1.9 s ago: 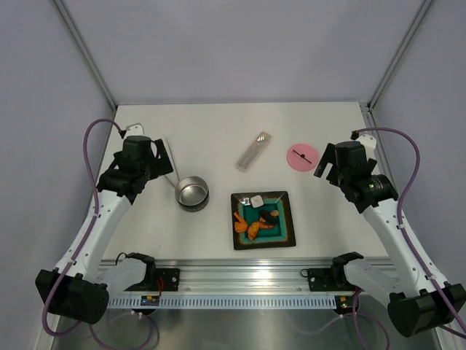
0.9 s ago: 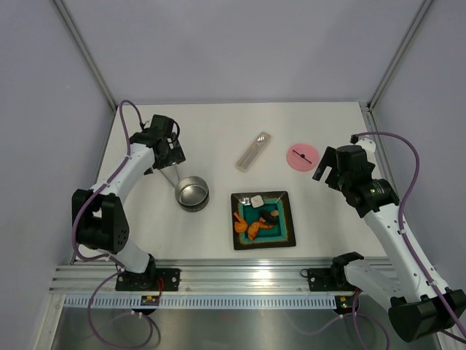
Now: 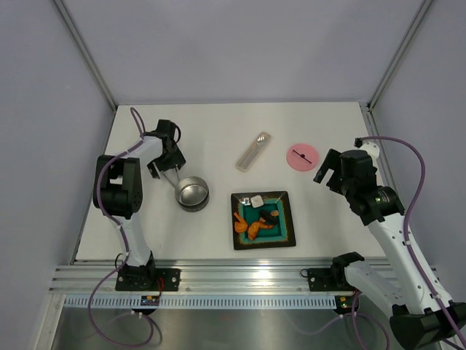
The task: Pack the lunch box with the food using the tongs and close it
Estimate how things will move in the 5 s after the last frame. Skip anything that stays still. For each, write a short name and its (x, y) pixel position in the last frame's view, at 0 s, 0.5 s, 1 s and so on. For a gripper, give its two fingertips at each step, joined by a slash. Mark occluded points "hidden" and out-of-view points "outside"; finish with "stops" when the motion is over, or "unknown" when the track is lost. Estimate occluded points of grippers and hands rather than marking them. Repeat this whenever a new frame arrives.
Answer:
metal tongs: (165, 162) (163, 163) (150, 145) (182, 164) (206, 183) (219, 189) (238, 198) (248, 212) (249, 213) (250, 218) (248, 213)
robot's left gripper: (159, 177)/(178, 168) (165, 169)/(170, 167) (148, 145)/(152, 143) (182, 163)/(188, 163) (202, 187)/(212, 190) (213, 192)/(223, 195) (233, 200)/(243, 202) (240, 213)/(253, 215) (238, 213)/(254, 215) (241, 222)/(257, 224) (249, 220)/(256, 221)
robot's right gripper: (320, 172)/(346, 183) (319, 173)/(345, 184) (321, 174)/(346, 185) (322, 170)/(348, 182) (323, 170)/(349, 182) (325, 172)/(351, 184) (326, 174)/(352, 186) (327, 175)/(354, 187) stops

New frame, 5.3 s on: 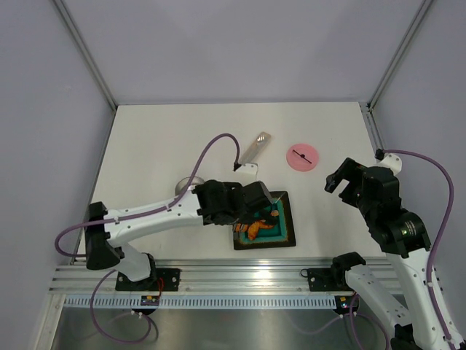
metal tongs: (248, 211) (209, 200) (190, 203) (193, 202) (191, 201) (207, 211) (234, 228) (252, 232) (253, 228) stops
robot's left gripper: (242, 212)/(249, 214) (186, 202)/(193, 201) (183, 206)/(191, 206) (184, 208)/(195, 207) (182, 206)/(197, 205) (197, 207)/(205, 208) (224, 228)/(234, 233) (240, 232)/(257, 238) (238, 230)/(256, 233) (243, 233)/(257, 233) (247, 232)/(255, 232)

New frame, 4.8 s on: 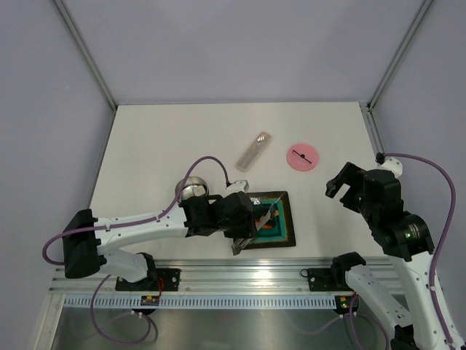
metal tongs: (256, 228) (253, 228) (248, 220) (198, 199) (177, 199) (179, 202) (182, 203) (207, 214) (233, 228) (236, 230) (230, 231)
black spiky food piece: (268, 217) (267, 217) (265, 209) (210, 184) (185, 186) (185, 192) hidden hidden (186, 195) stops
robot's left gripper: (246, 233)/(257, 234) (247, 232)/(254, 232) (243, 223)/(250, 223) (193, 202)/(200, 201) (172, 203)/(179, 202) (171, 209)/(183, 206) (178, 207)/(185, 206) (218, 222)/(227, 225) (233, 230)/(245, 239) (228, 232)/(241, 242) (220, 232)/(232, 240)

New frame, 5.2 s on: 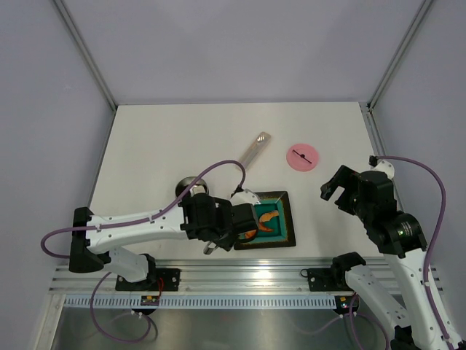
metal tongs: (227, 232) (228, 234) (233, 237) (233, 237) (234, 235) (234, 233) (235, 231) (228, 222) (196, 201) (187, 203) (184, 196)
robot's left gripper: (219, 234)/(229, 241) (218, 236)/(228, 244) (222, 237)/(235, 247) (221, 237)/(234, 247) (223, 237)/(236, 247) (225, 238)/(233, 245) (227, 236)/(235, 242) (222, 223)/(231, 229) (189, 206)/(199, 208) (179, 209)/(191, 210) (183, 207)/(189, 207)

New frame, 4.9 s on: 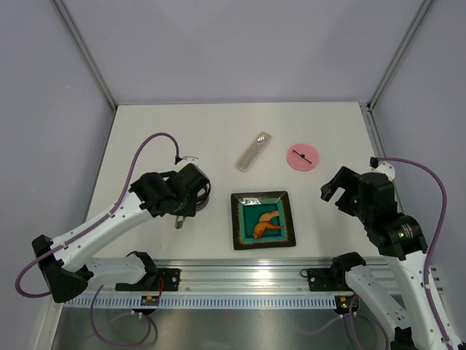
metal tongs: (187, 202) (172, 172) (144, 145) (148, 169) (148, 177) stops
round pink lid: (302, 157) (302, 157) (302, 157) (302, 157) (302, 157) (302, 157) (303, 157) (302, 157) (289, 157) (256, 158) (250, 167)
robot's left gripper: (182, 208)/(191, 209) (169, 176)/(174, 176) (146, 157)/(149, 156) (139, 169)/(160, 163) (136, 161)/(161, 154) (145, 171)/(171, 164) (147, 184)/(173, 177) (148, 189)/(174, 181) (155, 191)/(179, 182) (169, 195)/(190, 185) (185, 191)/(203, 180)
robot's right gripper: (323, 187)/(348, 199) (323, 187)/(348, 199) (321, 187)/(346, 199) (320, 188)/(345, 200) (314, 185)/(339, 195) (297, 159)/(319, 159) (295, 160)/(312, 155) (301, 153)/(301, 153) (296, 145)/(296, 145) (259, 151)/(259, 151) (254, 160)/(254, 160)

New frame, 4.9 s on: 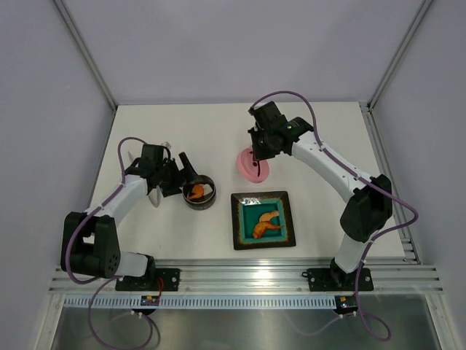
round pink lid: (253, 166) (228, 173) (205, 179) (204, 185) (201, 187) (198, 187) (197, 188) stops
robot's left gripper: (183, 190)/(201, 180) (175, 182)/(193, 169) (140, 179)/(158, 160) (137, 182)/(155, 163) (141, 188)/(159, 169) (165, 199)/(177, 179) (168, 198)/(178, 178) (170, 202)/(180, 181) (170, 203)/(179, 184) (173, 203)/(183, 185) (160, 186)/(171, 168)
robot's right gripper: (256, 158)/(256, 158) (230, 166)/(230, 166) (203, 171)/(203, 171) (203, 178)/(203, 178) (200, 179)/(200, 179) stops

